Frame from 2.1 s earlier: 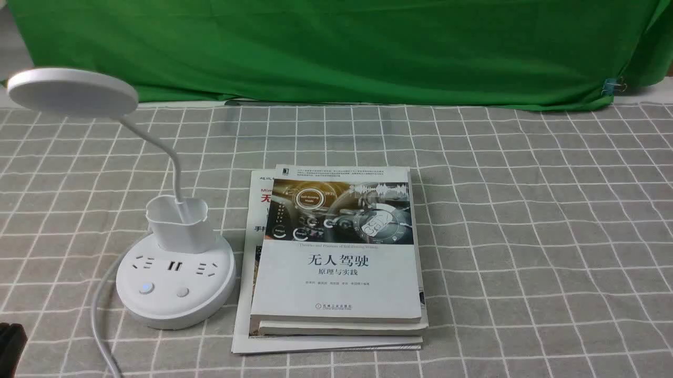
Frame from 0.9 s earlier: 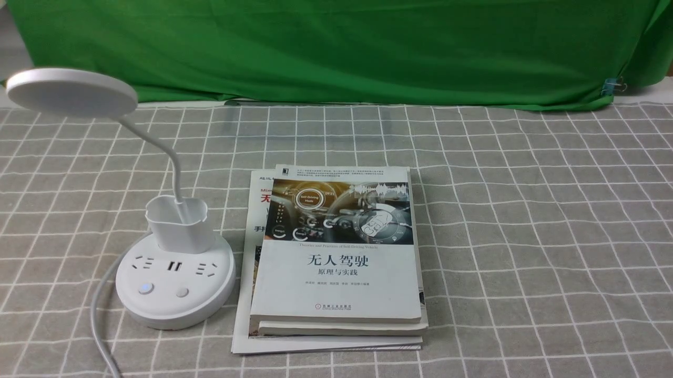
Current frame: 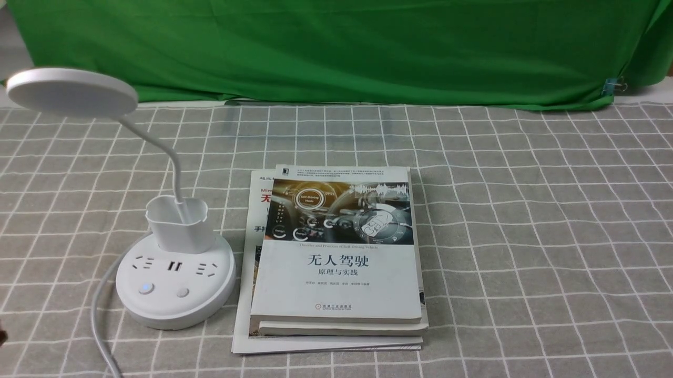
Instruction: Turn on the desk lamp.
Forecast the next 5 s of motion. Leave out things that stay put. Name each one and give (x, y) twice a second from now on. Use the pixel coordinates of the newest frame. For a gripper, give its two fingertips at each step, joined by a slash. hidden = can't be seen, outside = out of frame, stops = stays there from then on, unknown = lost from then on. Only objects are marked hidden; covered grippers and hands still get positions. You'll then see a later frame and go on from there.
robot's left gripper: outside (93, 292)/(95, 292) (166, 291)/(167, 291) (183, 279)/(184, 279) (187, 279)/(189, 280) (187, 279)/(189, 280) (182, 278)/(184, 278) (181, 288)/(182, 289) (179, 290)/(181, 291) (179, 291)/(181, 291) (183, 285)/(184, 286)

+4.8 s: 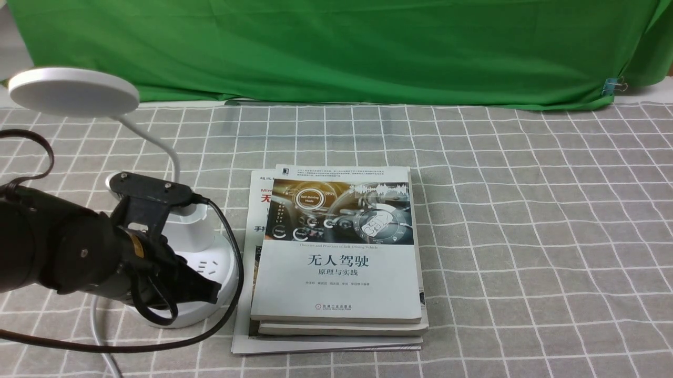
robot's left gripper: (182, 286)/(183, 287) (183, 279)/(184, 280) (187, 278)/(188, 278) (187, 279)/(188, 279) (190, 282)/(191, 282) (182, 272)/(184, 272) (162, 284)/(164, 284) (88, 250)/(90, 250) (60, 241)/(62, 241) (56, 252)/(58, 253) (1, 299)/(4, 299)

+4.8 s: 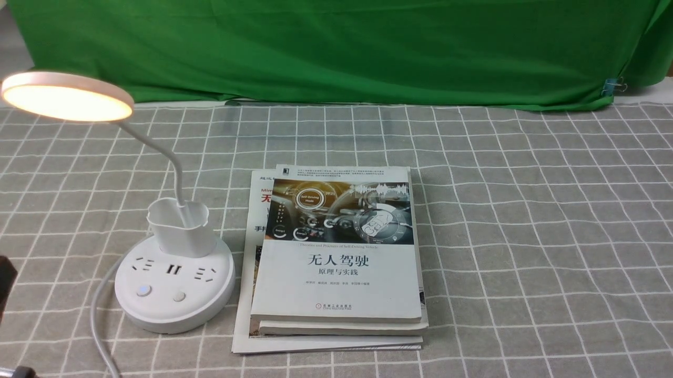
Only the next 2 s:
robot's left gripper: outside (15, 336)/(18, 337) stops

